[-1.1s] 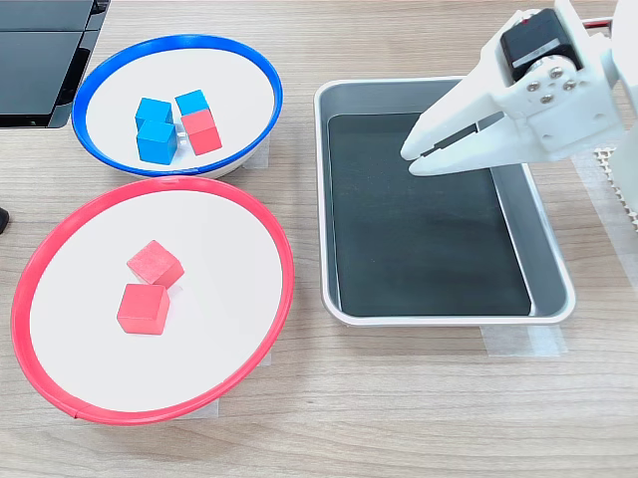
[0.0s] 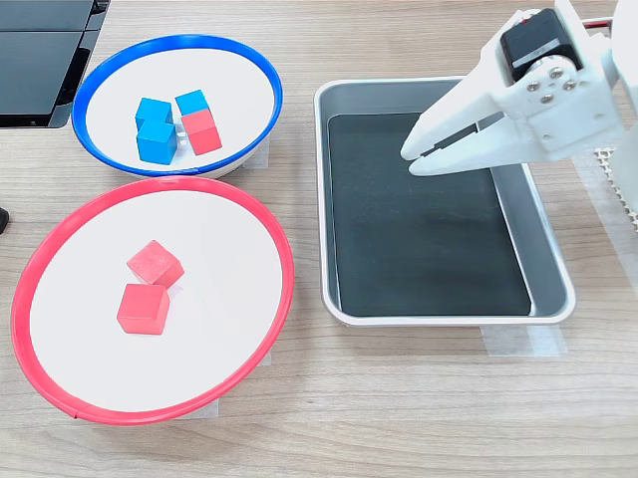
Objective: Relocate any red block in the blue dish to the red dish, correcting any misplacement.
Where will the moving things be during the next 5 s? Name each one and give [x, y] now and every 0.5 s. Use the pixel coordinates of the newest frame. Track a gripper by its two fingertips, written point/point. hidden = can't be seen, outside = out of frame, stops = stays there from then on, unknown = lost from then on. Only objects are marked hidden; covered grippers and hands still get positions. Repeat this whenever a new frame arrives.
gripper: [414, 153]/[413, 153] [414, 153]/[413, 153] [414, 153]/[413, 153] [413, 153]/[413, 153] [375, 68]/[374, 68] [279, 63]/[278, 63] [233, 85]/[210, 89] [220, 110]/[193, 117] [211, 118]/[186, 125] [216, 127]/[194, 133] [216, 134]/[207, 137]

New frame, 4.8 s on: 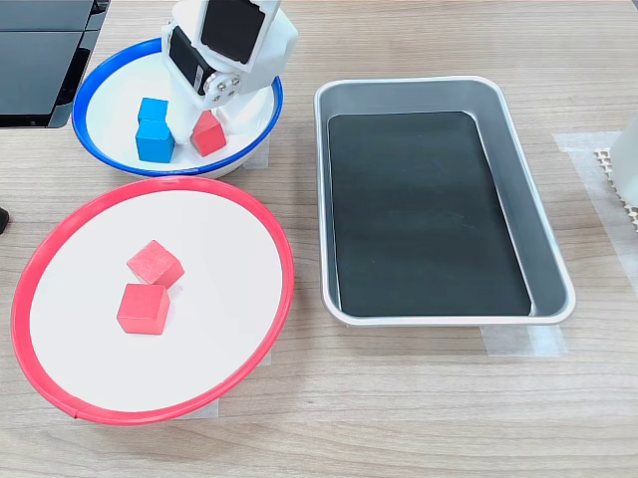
red cube: [207, 133] [213, 136] [188, 127] [199, 243] [207, 291] [196, 302] [192, 303] stops
gripper: [217, 134]/[197, 139] [219, 138]/[218, 138] [193, 131]/[191, 131] [203, 240]/[202, 240] [209, 280]/[208, 281] [198, 286]/[182, 297] [190, 259]/[178, 266] [234, 123]/[234, 123] [378, 113]/[378, 113] [423, 148]/[423, 147] [423, 151]/[422, 151]

